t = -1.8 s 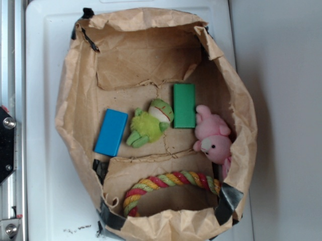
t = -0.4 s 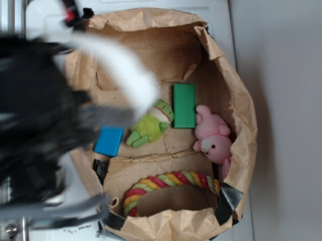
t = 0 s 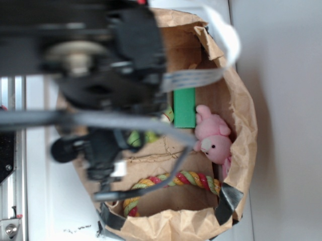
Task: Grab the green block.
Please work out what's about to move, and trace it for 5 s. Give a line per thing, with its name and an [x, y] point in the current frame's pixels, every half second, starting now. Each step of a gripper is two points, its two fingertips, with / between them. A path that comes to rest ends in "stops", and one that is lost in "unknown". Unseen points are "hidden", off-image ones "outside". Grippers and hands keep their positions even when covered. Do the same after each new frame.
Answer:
robot's right gripper: [143, 86]/[143, 152] [180, 81]/[190, 141] [172, 76]/[207, 126] [173, 76]/[209, 125] [173, 90]/[215, 124] [177, 95]/[222, 118] [174, 99]/[222, 113] [168, 104]/[216, 115] [167, 103]/[215, 114] [167, 103]/[215, 114] [174, 99]/[220, 109]

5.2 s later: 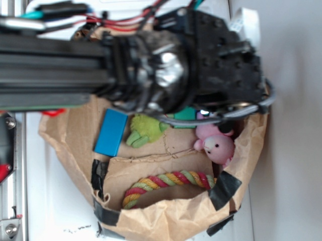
green block: [184, 106] [184, 106] [184, 106] [184, 105] [182, 106] [180, 106] [182, 108] [185, 110] [186, 108] [169, 103] [134, 101]
green plush frog: [150, 124] [150, 123] [149, 123] [149, 123] [147, 123] [146, 126] [147, 128] [146, 130] [145, 130] [137, 128] [135, 127]
robot's right gripper: [183, 94]/[229, 103] [192, 87]/[236, 95] [183, 76]/[225, 86] [176, 72]/[218, 82] [166, 75]/[208, 85] [171, 81]/[213, 89] [176, 84]/[217, 91] [178, 81]/[208, 84] [177, 79]/[207, 80] [166, 71]/[197, 76] [154, 68]/[183, 94]

